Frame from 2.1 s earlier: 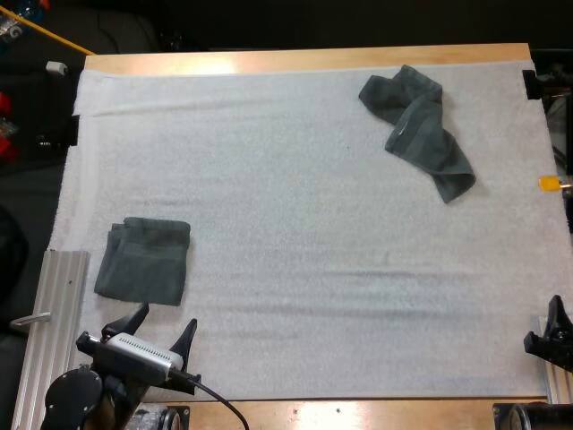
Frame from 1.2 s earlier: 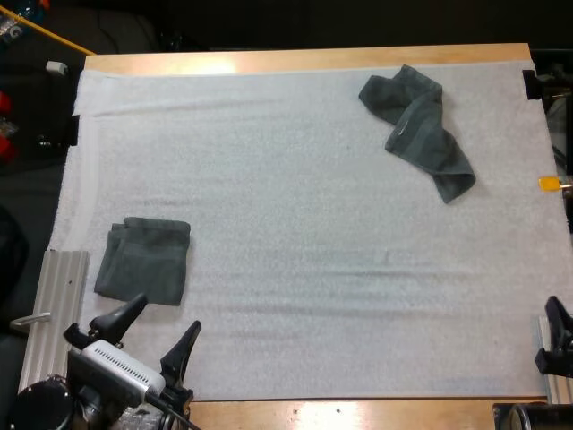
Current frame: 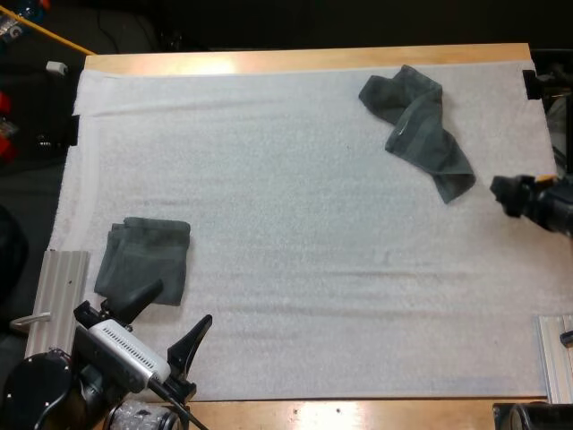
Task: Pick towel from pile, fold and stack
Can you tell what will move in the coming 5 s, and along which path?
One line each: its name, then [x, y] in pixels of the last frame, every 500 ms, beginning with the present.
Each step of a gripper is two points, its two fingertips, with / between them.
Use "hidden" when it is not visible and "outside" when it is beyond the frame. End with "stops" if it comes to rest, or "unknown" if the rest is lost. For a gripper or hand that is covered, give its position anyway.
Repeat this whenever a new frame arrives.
dark grey towel: [420, 131] [420, 131] [420, 131] [420, 131] [420, 131] [420, 131] [420, 131] [420, 130] [417, 126] [413, 149] [400, 218]
robot's right gripper: [497, 183]/[541, 177] [478, 152]/[514, 161] [462, 159]/[492, 174] [467, 174]/[474, 177] [475, 150]/[475, 150] [468, 146]/[483, 150] [454, 161]/[482, 171] [464, 168]/[467, 169] [454, 146]/[454, 146] [449, 108]/[450, 107] [407, 196]/[408, 196]

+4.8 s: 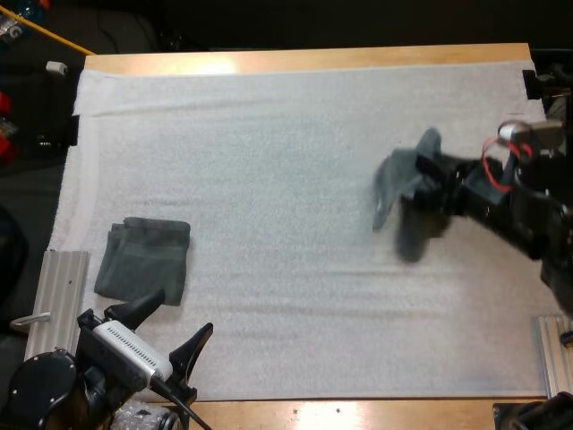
dark grey towel: [413, 190] [380, 260] [365, 257] [380, 231] [385, 218] stops
robot's left gripper: [165, 301]/[207, 328] [165, 301]/[207, 328] [165, 301]/[207, 328] [165, 301]/[207, 328] [165, 301]/[207, 328] [165, 301]/[207, 328] [207, 281]/[241, 299] [269, 264]/[299, 278] [315, 265]/[347, 273] [323, 279]/[354, 281] [342, 282]/[372, 280]
robot's right gripper: [427, 156]/[427, 156] [385, 244]/[385, 244] [381, 188]/[382, 188] [393, 154]/[417, 150] [398, 188]/[442, 176] [435, 236]/[482, 223] [472, 282]/[522, 268] [480, 297]/[530, 283] [484, 310]/[534, 296] [484, 310]/[535, 296] [489, 307]/[541, 294]

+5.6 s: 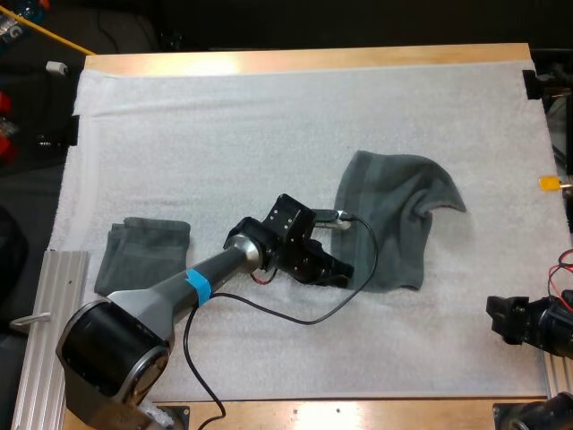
dark grey towel: [387, 216] [384, 218] [366, 228] [355, 235] [356, 235] [356, 235] [356, 234] [355, 236] [354, 251] [354, 281] [349, 285]
robot's left gripper: [353, 278]/[354, 278] [333, 267]/[334, 267] [281, 264]/[282, 264] [270, 253]/[271, 253] [277, 256]/[278, 257] [281, 259]/[282, 259] [282, 261]/[282, 261] [286, 257]/[287, 257] [283, 247]/[283, 248] [262, 265]/[262, 265] [276, 234]/[277, 234]
robot's right gripper: [490, 306]/[541, 294] [490, 306]/[543, 293] [484, 309]/[534, 296] [426, 293]/[466, 287] [377, 291]/[413, 291] [375, 295]/[398, 299] [379, 291]/[394, 293] [394, 276]/[396, 276] [415, 246]/[417, 245] [442, 268]/[445, 267] [406, 261]/[408, 260]

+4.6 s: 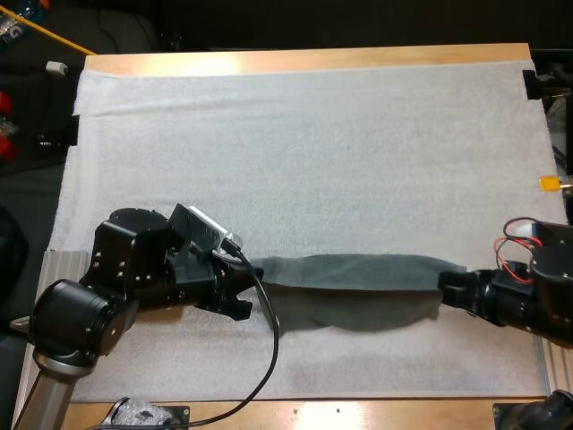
dark grey towel: [355, 288] [348, 281] [345, 266] [346, 258] [347, 254] [347, 246] stops
robot's left gripper: [261, 268]/[261, 269] [284, 226]/[284, 226] [295, 202]/[296, 202] [285, 192]/[286, 192] [289, 185]/[289, 185] [289, 166]/[305, 166] [282, 169]/[307, 172] [243, 196]/[274, 206] [209, 241]/[243, 258] [202, 274]/[236, 291] [211, 283]/[243, 297]
robot's right gripper: [445, 274]/[447, 273] [395, 249]/[397, 248] [406, 219]/[408, 219] [415, 198]/[416, 198] [409, 183]/[410, 183] [400, 152]/[419, 160] [394, 136]/[422, 140] [429, 192]/[464, 186] [457, 251]/[494, 244] [475, 312]/[514, 306] [447, 321]/[480, 320]

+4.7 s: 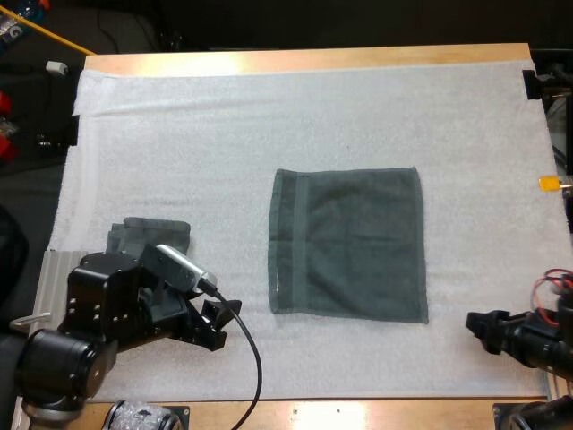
robot's left gripper: [209, 285]/[241, 299] [211, 282]/[243, 295] [212, 281]/[244, 295] [212, 281]/[244, 295] [214, 282]/[245, 295] [236, 275]/[262, 284] [242, 272]/[272, 280] [273, 292]/[304, 309] [289, 301]/[319, 325] [299, 305]/[318, 319] [307, 311]/[309, 312]
robot's right gripper: [469, 322]/[507, 317] [434, 312]/[466, 314] [415, 315]/[445, 320] [417, 312]/[431, 316] [425, 316]/[425, 317] [435, 315]/[436, 315] [450, 323]/[450, 323] stops

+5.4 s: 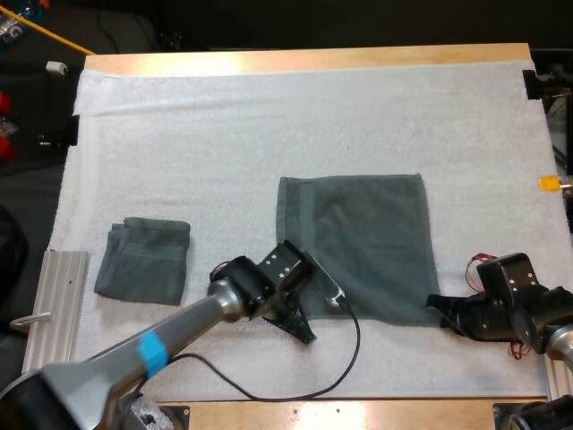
dark grey towel: [356, 250] [356, 248] [356, 248] [356, 247] [355, 245] [359, 272] [362, 290] [358, 265] [354, 245] [353, 237] [352, 237]
robot's left gripper: [303, 305]/[303, 305] [300, 294]/[314, 309] [298, 303]/[315, 320] [304, 308]/[311, 316] [306, 294]/[309, 297] [282, 282]/[286, 286] [297, 273]/[300, 276] [303, 202]/[306, 204] [291, 178]/[294, 179] [294, 166]/[299, 168] [270, 165]/[302, 178]
robot's right gripper: [450, 320]/[450, 320] [450, 312]/[450, 312] [450, 312]/[450, 312] [450, 312]/[450, 312] [450, 280]/[451, 280] [468, 254]/[469, 254] [471, 259]/[472, 259] [420, 195]/[420, 195] [426, 175]/[427, 175] [426, 144]/[436, 149] [404, 123]/[433, 125]

